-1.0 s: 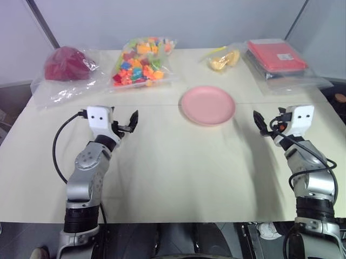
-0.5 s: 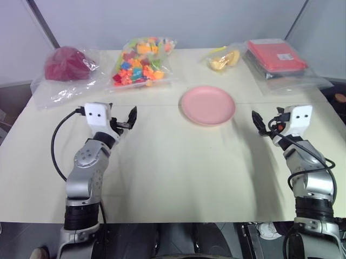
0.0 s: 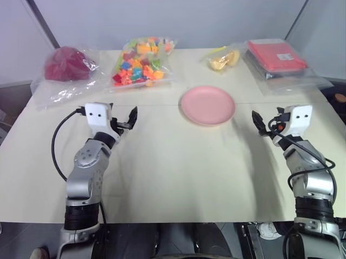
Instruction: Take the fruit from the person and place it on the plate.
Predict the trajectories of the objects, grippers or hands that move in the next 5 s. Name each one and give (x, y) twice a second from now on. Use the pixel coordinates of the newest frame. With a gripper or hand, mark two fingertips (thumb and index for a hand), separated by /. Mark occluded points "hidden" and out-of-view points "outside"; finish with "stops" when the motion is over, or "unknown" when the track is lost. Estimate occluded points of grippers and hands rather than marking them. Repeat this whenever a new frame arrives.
yellow-red mango: hidden hidden hidden (234, 42) (197, 47) (194, 49) (189, 50) (189, 49) (196, 50) (200, 51) (202, 52)
left gripper: (112, 103)/(137, 106) (112, 104)/(137, 107) (112, 104)/(136, 107) (111, 104)/(135, 107) (108, 101)/(132, 105) (112, 84)/(136, 94) (125, 86)/(145, 102) (126, 90)/(145, 106) (125, 93)/(144, 108) stops
right gripper: (252, 111)/(277, 107) (251, 111)/(276, 107) (249, 111)/(274, 107) (248, 111)/(273, 107) (247, 109)/(271, 105) (248, 104)/(272, 98) (242, 86)/(266, 75) (218, 70)/(239, 58) (198, 66)/(217, 52) (191, 60)/(210, 47) (190, 57)/(209, 45)
human hand: outside outside outside (240, 22)/(223, 36) (200, 26)/(197, 35) (196, 28)/(194, 37) (190, 29)/(190, 38) (190, 27)/(190, 38) (199, 28)/(192, 43) (203, 31)/(185, 53) (205, 33)/(180, 58)

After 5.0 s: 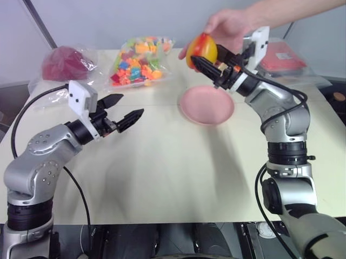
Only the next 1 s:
yellow-red mango: (202, 52) (198, 97) (201, 105)
left gripper: (123, 95)/(144, 109) (116, 99)/(137, 111) (106, 106)/(130, 115)
right gripper: (190, 57)/(209, 45) (189, 101)/(203, 89) (190, 98)/(207, 87)
human hand: (205, 33)/(180, 58) (313, 96)/(315, 101) (335, 110)/(339, 114)

